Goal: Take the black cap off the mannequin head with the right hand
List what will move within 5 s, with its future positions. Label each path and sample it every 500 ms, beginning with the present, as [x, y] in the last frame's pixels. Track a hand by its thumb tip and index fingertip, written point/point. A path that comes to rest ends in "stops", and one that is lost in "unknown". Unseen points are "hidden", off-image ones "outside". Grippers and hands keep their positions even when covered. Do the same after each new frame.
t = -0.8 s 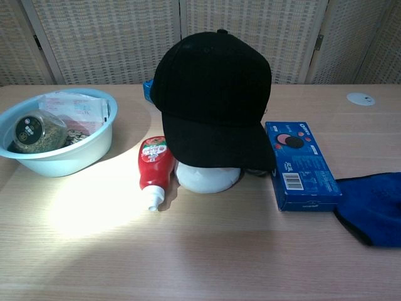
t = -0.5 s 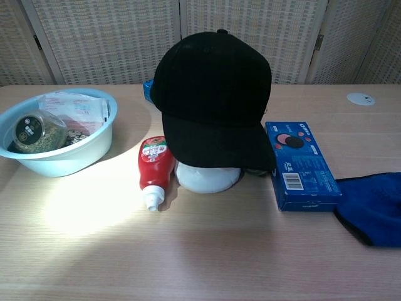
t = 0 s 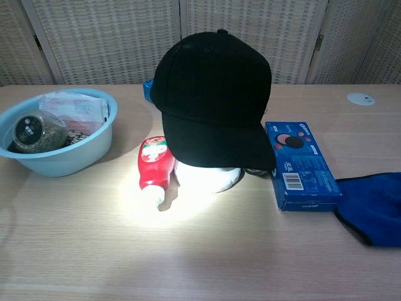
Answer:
black baseball cap: [213, 100] [213, 100] [213, 100] [213, 100] [213, 100] [213, 100] [208, 92] [205, 82] [205, 73] [206, 63] [198, 57]
five-fingered robot hand: outside [363, 164]/[309, 56] [336, 170]/[282, 64] [299, 178]/[244, 75] [273, 182]/[216, 85] [248, 176]/[190, 83] [234, 161]/[177, 67] [221, 141]/[176, 69] [212, 120]/[196, 92] [210, 93]/[210, 82] [210, 50]/[209, 36]

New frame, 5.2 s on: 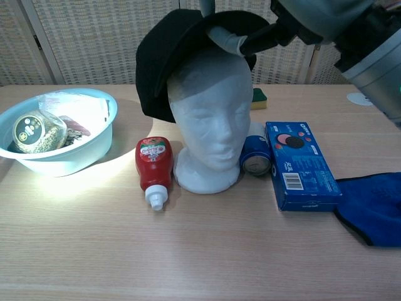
black baseball cap: [193, 58] [190, 28] [235, 12] [273, 24] [289, 59] [294, 82] [300, 94] [309, 125] [312, 126] stops
five-fingered robot hand: [209, 31]/[209, 16] outside outside [306, 0]/[307, 0] [308, 27]/[310, 21] [316, 66]/[318, 57] [329, 102]/[326, 82] [341, 139]/[318, 58] [358, 132]/[329, 41] outside outside

